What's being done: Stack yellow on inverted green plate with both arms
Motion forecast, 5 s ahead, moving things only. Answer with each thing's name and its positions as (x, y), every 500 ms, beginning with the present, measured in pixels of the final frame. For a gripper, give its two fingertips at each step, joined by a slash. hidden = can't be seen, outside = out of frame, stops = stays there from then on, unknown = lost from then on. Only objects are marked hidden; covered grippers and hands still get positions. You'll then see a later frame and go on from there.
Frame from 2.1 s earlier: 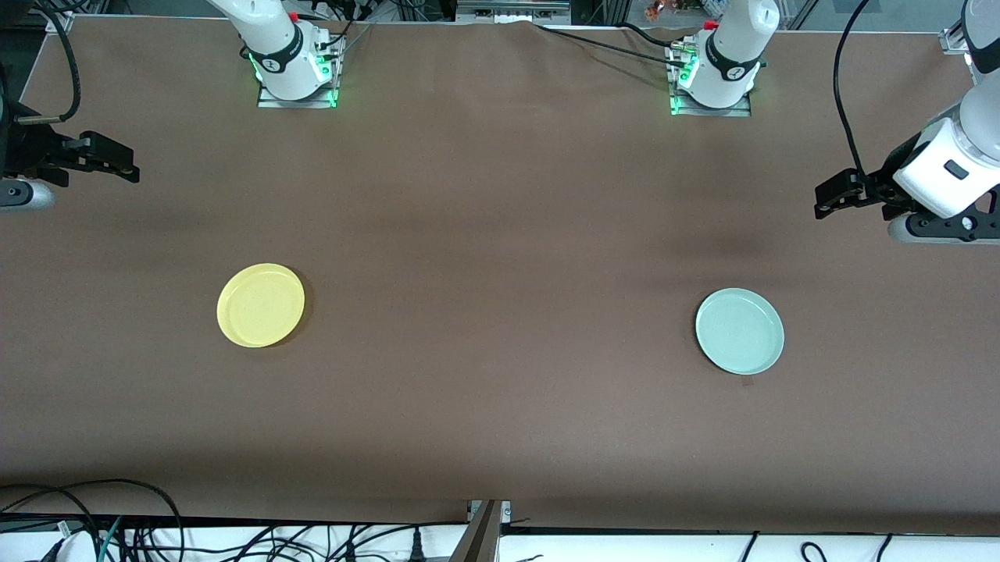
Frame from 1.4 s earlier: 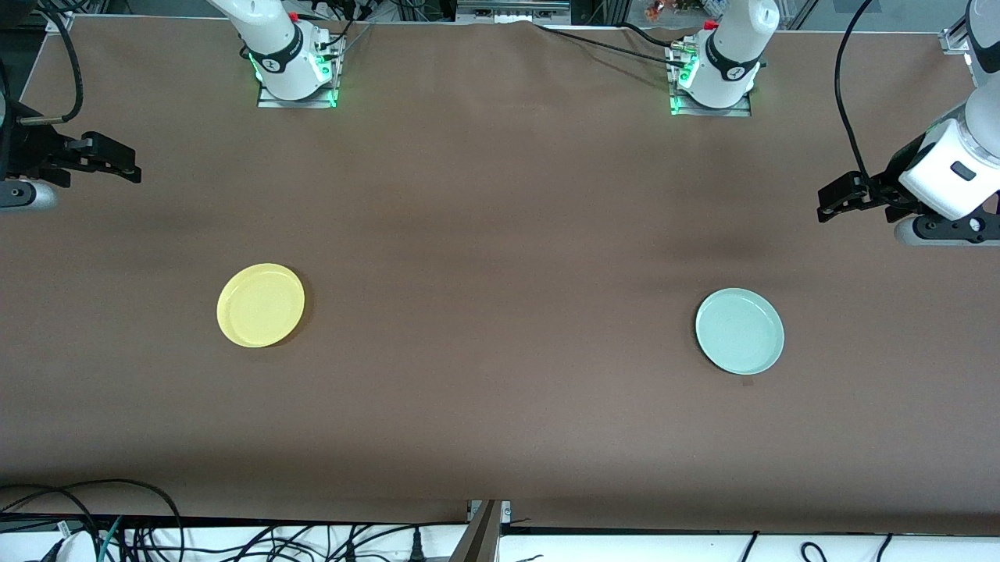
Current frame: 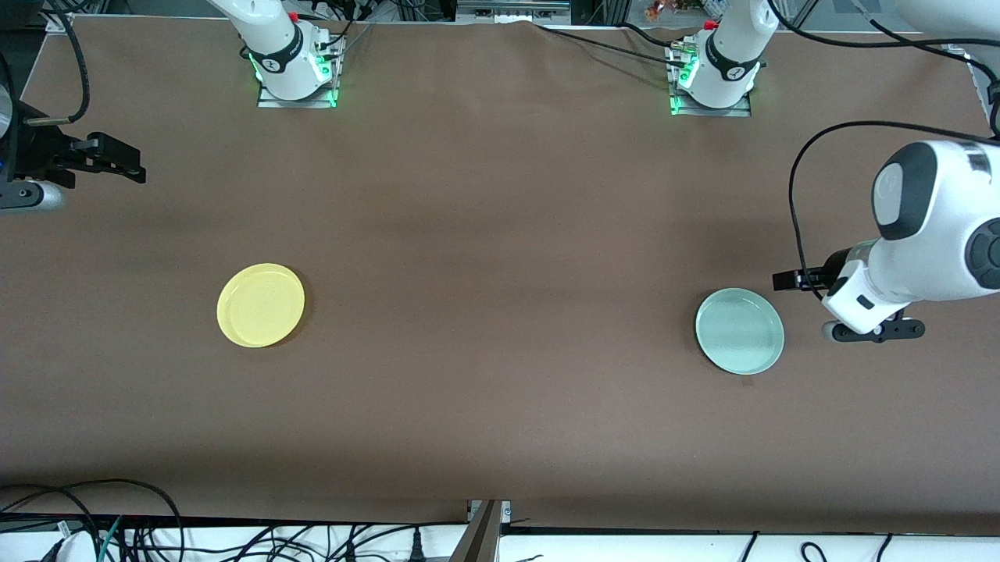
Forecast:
pale green plate: (739, 331) (739, 331) (739, 331) (739, 331) (739, 331) (739, 327) (735, 320) (714, 320) (665, 311) (613, 281) (568, 249)
robot's left gripper: (777, 284)/(827, 281) (764, 292)/(811, 288) (762, 303)/(805, 303) (761, 309)/(803, 311) (759, 319)/(800, 320) (766, 321)/(784, 321) (774, 323)/(777, 323) (771, 324)/(773, 324) (719, 311)/(720, 311) (648, 265)/(650, 265) (581, 222)/(582, 221)
robot's right gripper: (75, 182)/(140, 177) (75, 182)/(141, 177) (76, 182)/(141, 177) (82, 182)/(147, 177) (85, 182)/(150, 176) (85, 182)/(150, 176) (85, 182)/(150, 176) (84, 183)/(149, 177) (83, 194)/(146, 191) (112, 230)/(168, 228) (132, 261)/(183, 261)

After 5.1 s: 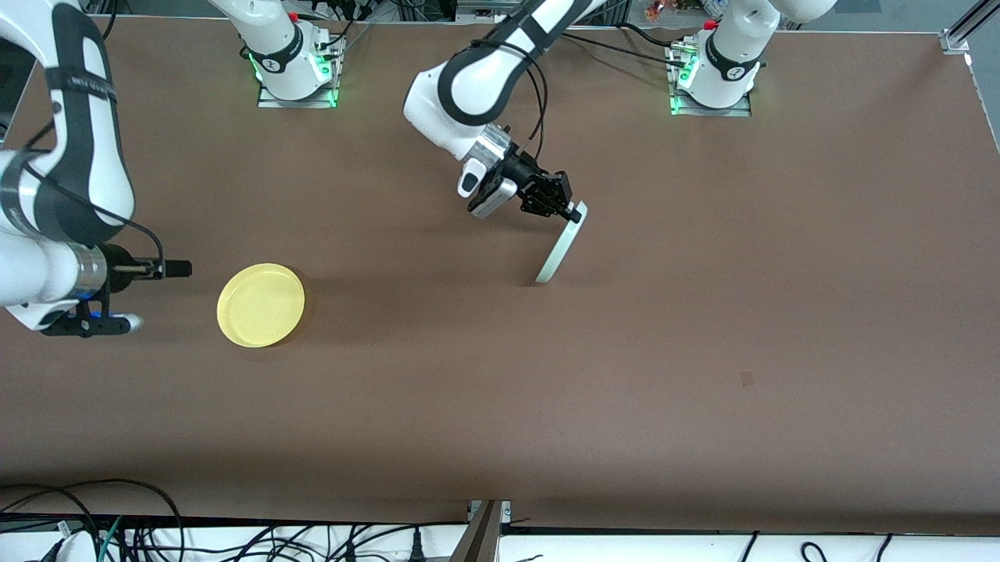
pale green plate: (561, 244) (556, 244) (538, 254) (516, 255) (507, 250) (498, 245) (489, 227) (479, 204) (471, 197) (463, 192) (449, 191)
robot's left gripper: (579, 220)/(579, 219) (570, 217)/(571, 217) (541, 223)/(541, 222) (524, 226)/(525, 225) (512, 220)/(513, 219) (506, 219)/(507, 216) (495, 210)/(498, 203) (479, 175)/(488, 153) (479, 157)/(490, 133) (461, 169)/(485, 156) (436, 169)/(468, 160)
robot's right gripper: (137, 269)/(187, 269) (166, 296)/(210, 297) (185, 292)/(226, 295) (192, 293)/(231, 296) (198, 298)/(235, 302) (214, 300)/(229, 301) (222, 301)/(223, 301) (218, 308)/(219, 308) (207, 313)/(208, 313) (216, 313)/(217, 313) (217, 311)/(218, 311)

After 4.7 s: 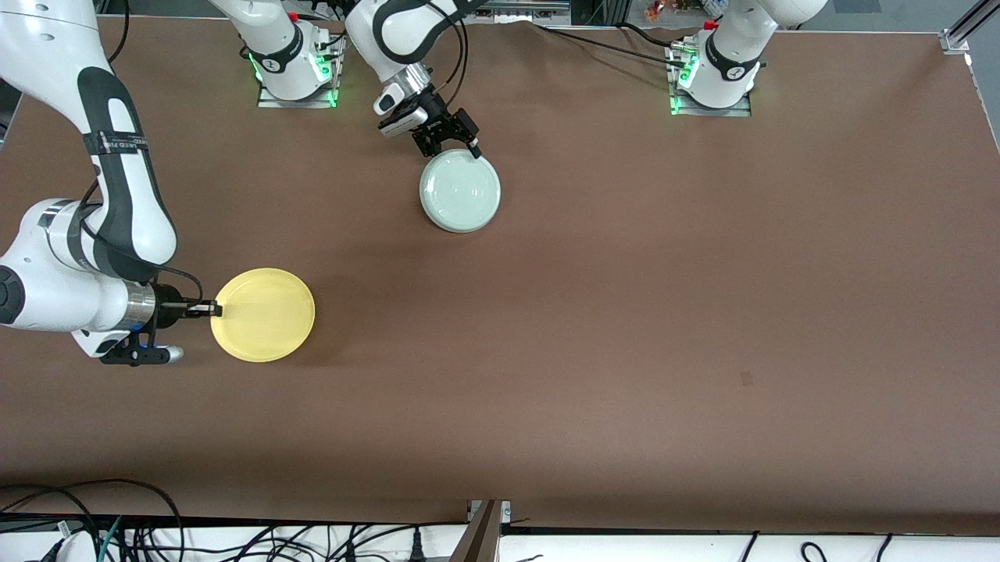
yellow plate: (262, 314) (262, 314) (262, 314) (262, 314) (262, 314) (289, 304) (333, 287) (377, 271) (406, 246) (419, 214) (424, 209)
pale green plate: (459, 190) (442, 192) (425, 194) (430, 203) (437, 218) stops
robot's left gripper: (450, 166)/(478, 156) (424, 172)/(458, 166) (395, 175)/(434, 169) (395, 187)/(433, 181) (388, 219)/(429, 210) (402, 269)/(444, 257) (478, 308)/(526, 294) (560, 297)/(615, 289) (636, 249)/(696, 244) (705, 229)/(768, 230) (771, 202)/(835, 205)
robot's right gripper: (217, 312)/(218, 312) (217, 311)/(218, 311) (217, 311)/(218, 311) (217, 311)/(219, 311) (218, 310)/(219, 310) (235, 306)/(236, 306) (268, 292)/(269, 291) (324, 277)/(325, 276) (368, 253)/(369, 252) (375, 218)/(376, 218) (383, 210)/(384, 210)

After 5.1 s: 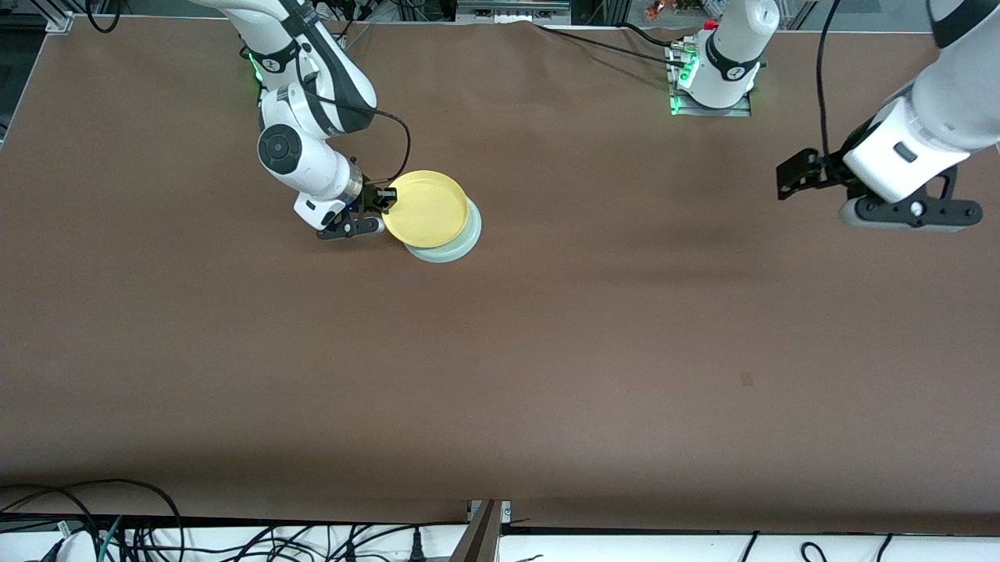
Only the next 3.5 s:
robot's left gripper: (779, 194)/(843, 198) (804, 174)/(868, 179) (824, 178)/(887, 181) (837, 185)/(901, 187) (834, 192)/(897, 192) (831, 197)/(894, 197) (834, 206)/(897, 207) (835, 209)/(898, 209)
robot's right gripper: (384, 211)/(385, 211) (387, 216)/(388, 215) (397, 217)/(398, 217) (393, 217)/(403, 216) (366, 227)/(403, 222) (273, 243)/(319, 237) (182, 246)/(236, 241) (99, 221)/(166, 219)

